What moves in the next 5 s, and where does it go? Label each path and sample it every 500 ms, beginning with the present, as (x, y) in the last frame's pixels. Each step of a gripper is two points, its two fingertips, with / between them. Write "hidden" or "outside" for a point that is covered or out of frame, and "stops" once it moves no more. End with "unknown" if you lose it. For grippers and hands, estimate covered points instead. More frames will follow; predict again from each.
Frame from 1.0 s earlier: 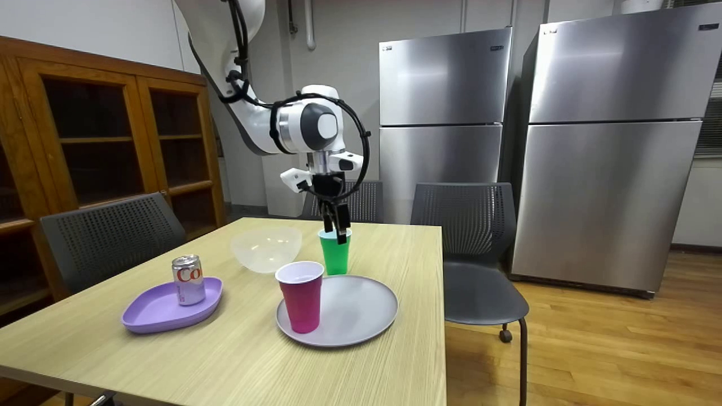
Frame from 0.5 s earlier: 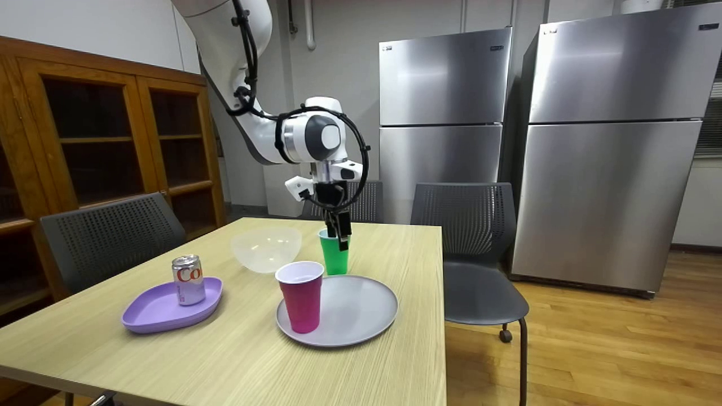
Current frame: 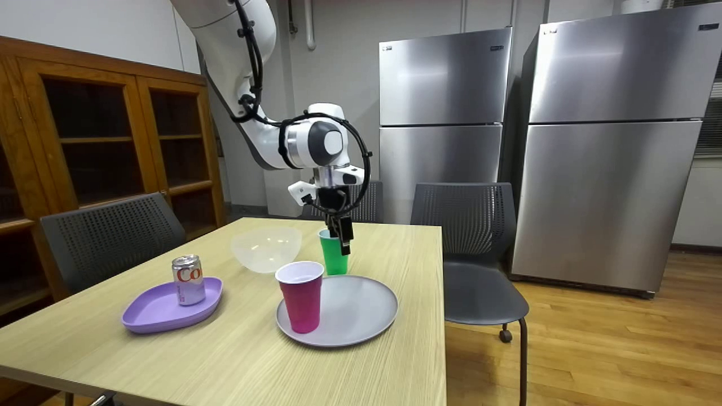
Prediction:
green plastic cup: (335, 250) (335, 250) (335, 250) (334, 250) (335, 239) (337, 235) (340, 240) (344, 258) (346, 269) (350, 273) (351, 273)
gripper: (347, 254)/(335, 244) (344, 255)/(339, 250) (342, 250)/(341, 250) (341, 249)/(340, 249) (342, 239)/(342, 238) (343, 226)/(342, 225) (349, 236)/(348, 236) (356, 255)/(355, 254) (358, 265)/(357, 264) (365, 269)/(352, 262) (372, 256)/(347, 244)

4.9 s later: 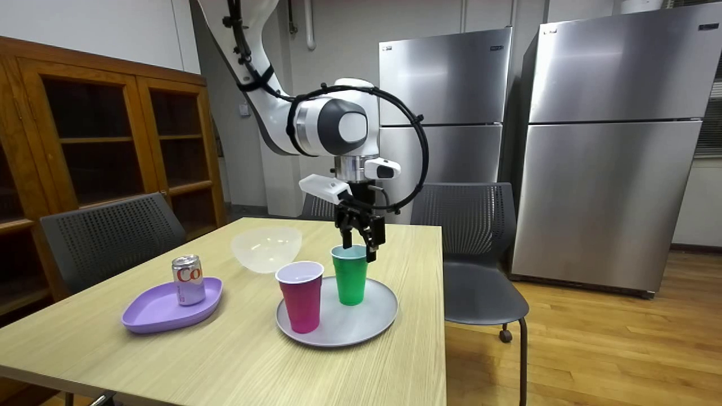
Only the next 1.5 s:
gripper: (372, 261)/(348, 250) (372, 238)/(344, 228) (361, 215)/(330, 208) (349, 199)/(317, 193)

